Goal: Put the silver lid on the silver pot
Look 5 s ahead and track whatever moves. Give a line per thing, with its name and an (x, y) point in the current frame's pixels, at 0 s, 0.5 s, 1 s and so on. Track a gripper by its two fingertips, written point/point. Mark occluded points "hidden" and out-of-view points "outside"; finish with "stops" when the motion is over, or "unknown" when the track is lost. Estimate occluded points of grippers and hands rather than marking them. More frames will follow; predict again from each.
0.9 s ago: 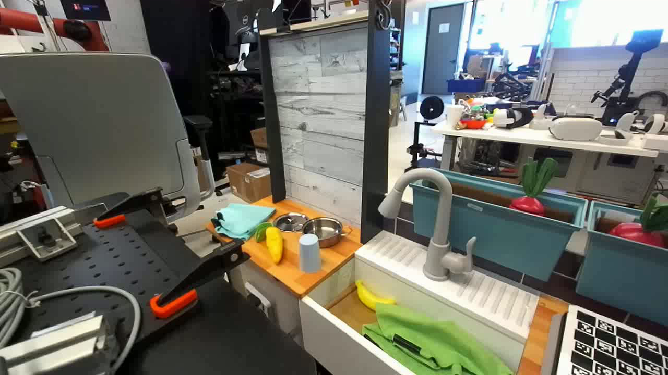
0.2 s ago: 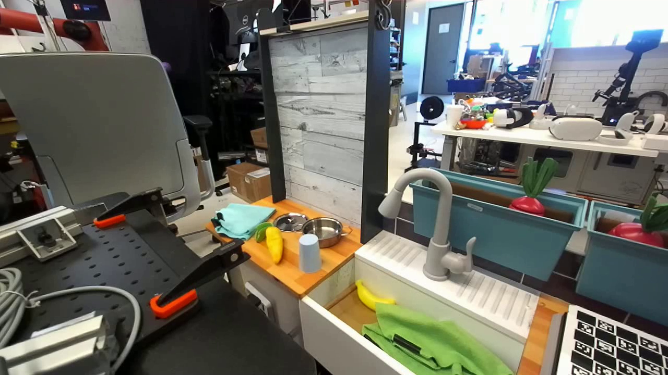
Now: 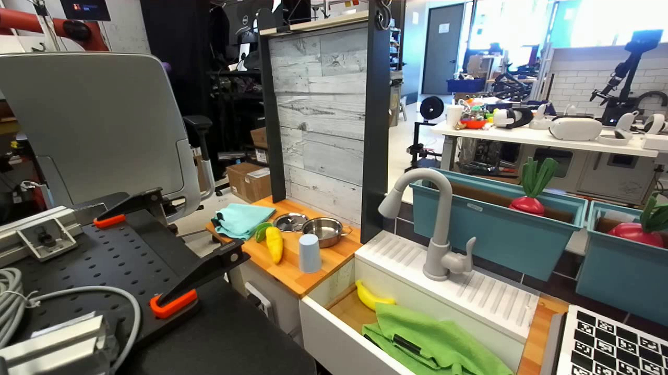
gripper: outside outside/(107, 4) (195, 79)/(175, 77) (238, 141)/(220, 132) (259, 179)/(246, 166) (269, 203)/(261, 188) (281, 219)/(277, 205) (284, 225)/(282, 210) (285, 226)/(284, 213) (289, 225)/(289, 219) (292, 222)/(293, 219)

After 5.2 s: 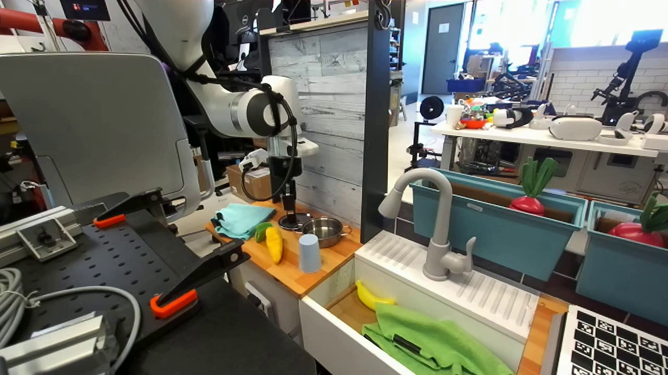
silver lid: (295, 221) (293, 218) (295, 207) (302, 212) (312, 220) (318, 225) (321, 226) stops
gripper: (292, 221)/(292, 218) (289, 219)/(288, 216) (291, 209)/(291, 207) (297, 213)/(297, 210) (307, 221)/(307, 218) (313, 228)/(313, 225) (318, 228)/(319, 224) (316, 228)/(320, 216) (310, 225)/(313, 210) (285, 211)/(286, 198) (268, 198)/(267, 188)

